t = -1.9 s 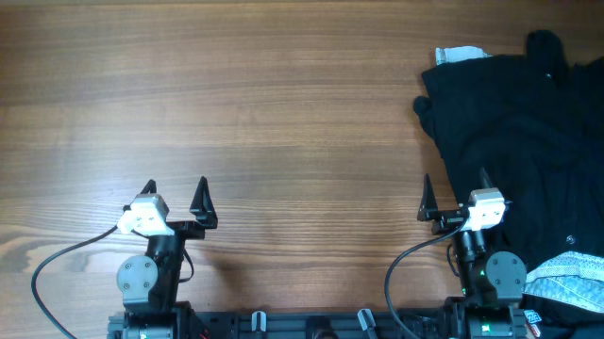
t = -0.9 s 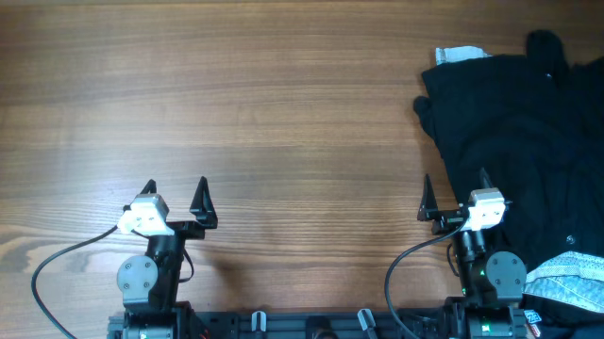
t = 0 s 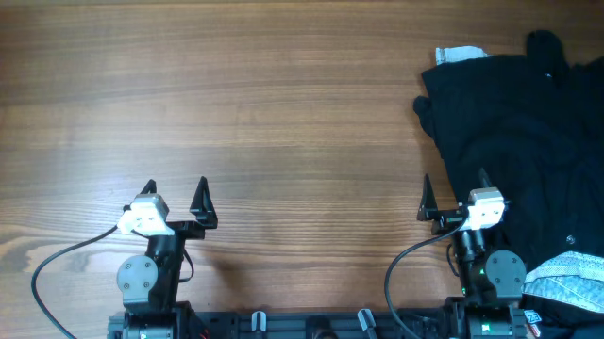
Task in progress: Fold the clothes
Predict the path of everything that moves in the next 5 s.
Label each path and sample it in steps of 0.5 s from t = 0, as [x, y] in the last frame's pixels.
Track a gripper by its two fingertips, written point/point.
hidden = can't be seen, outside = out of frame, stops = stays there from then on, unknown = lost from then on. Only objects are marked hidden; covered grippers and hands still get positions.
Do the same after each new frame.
black shorts: [528, 160] [528, 160] [528, 160] [528, 160] [528, 160] [528, 160] [517, 155] [427, 152] [336, 143] [244, 131] [170, 121]
robot's left gripper: [155, 181]/[202, 179] [155, 181]/[202, 179] [150, 176]/[198, 174] [152, 144]/[199, 131] [153, 137]/[199, 124] [153, 137]/[199, 124] [153, 137]/[199, 124] [213, 143]/[251, 134] [321, 237]/[338, 231] [104, 74]/[104, 73] [103, 87]/[103, 87]
robot's right gripper: [427, 175]/[480, 170] [427, 175]/[480, 170] [433, 172]/[487, 169] [440, 130]/[493, 131] [440, 135]/[460, 136] [454, 151]/[454, 151] [428, 102]/[428, 102] [321, 115]/[366, 107] [408, 120]/[457, 126] [400, 125]/[444, 133] [306, 135]/[336, 134]

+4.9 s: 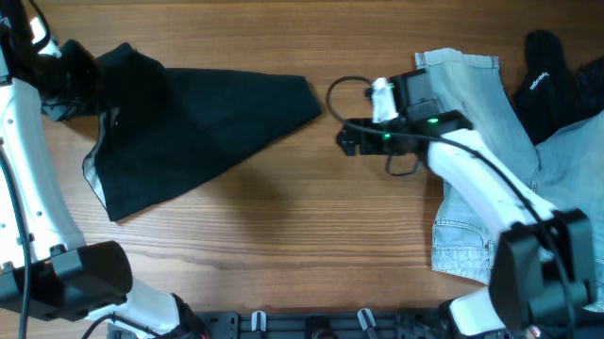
black shorts: [170, 121] [170, 121] [274, 83] [286, 135] [286, 135] [281, 123] [274, 101] [270, 89] [292, 47] [293, 24] [280, 68]
robot's left gripper: [103, 87]/[103, 87] [102, 88]/[102, 88] outside [132, 52]/[170, 35] [276, 234]/[319, 218] [278, 253]/[279, 253] [198, 189]/[198, 189] [80, 32]/[80, 32] outside [168, 47]/[168, 47] [98, 31]/[99, 30]
robot's right gripper: [337, 137]/[370, 136] [290, 110]/[302, 113] [427, 79]/[427, 79] [454, 137]/[454, 137] [455, 142]/[455, 142] [455, 144]/[456, 144] [409, 129]/[410, 129] outside outside [449, 29]/[450, 29] outside

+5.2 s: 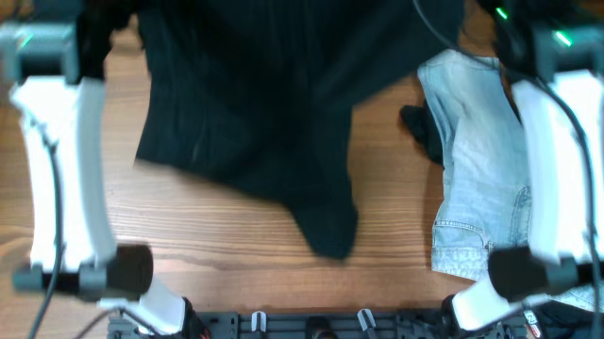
black shorts: [278, 94] [285, 117] [285, 129] [271, 105] [266, 98] [252, 119] [254, 134] [269, 142] [283, 146] [293, 145] [282, 145]
robot's left gripper: outside [176, 73]/[176, 73] [211, 219]/[212, 219] [166, 135]/[166, 135] [156, 180]/[179, 142] [195, 173]/[195, 173] [143, 163]/[143, 163] [216, 124]/[216, 124] [252, 81]/[277, 73] [244, 114]/[256, 109] [263, 129]/[265, 128]
robot's right gripper: outside [447, 71]/[448, 71] [443, 149]/[443, 149] [357, 4]/[358, 4] [350, 50]/[391, 44] [383, 68]/[384, 68] [216, 193]/[216, 193] [321, 113]/[321, 113] [370, 88]/[381, 90] [350, 104]/[356, 103] [353, 110]/[362, 110]

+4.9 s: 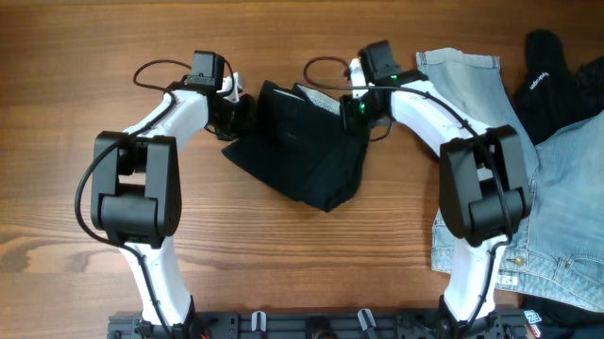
black shorts: [302, 145] [204, 143] [105, 140] [72, 137] stops
robot's left gripper: [261, 124]/[262, 124] [267, 117]/[267, 116] [5, 161]/[3, 158] [32, 158]/[38, 117] [99, 136]/[120, 118] [120, 118]/[130, 111] [142, 101]/[142, 101] [168, 138]/[206, 126] [160, 178]/[209, 168] [158, 203]/[208, 193] [158, 204]/[208, 193]
robot's right gripper: [345, 118]/[351, 118] [384, 63]/[404, 63] [406, 70]/[427, 71] [405, 74]/[429, 75] [405, 78]/[429, 79] [404, 83]/[427, 84] [405, 91]/[428, 92] [439, 112]/[487, 125] [455, 162]/[510, 167] [444, 162]/[502, 157] [413, 177]/[467, 163]

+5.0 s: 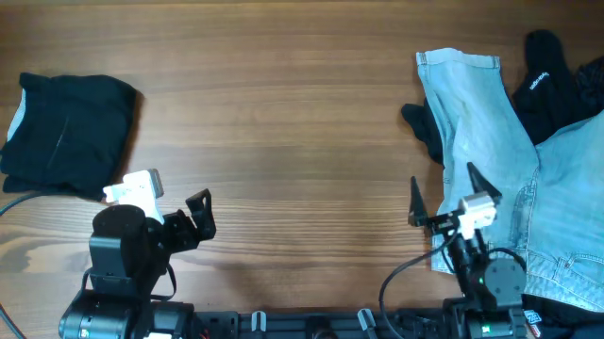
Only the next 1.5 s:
robot's left gripper: [158, 204]/[208, 193] [158, 204]/[208, 193] [148, 196]/[192, 184] [159, 181]/[206, 179]

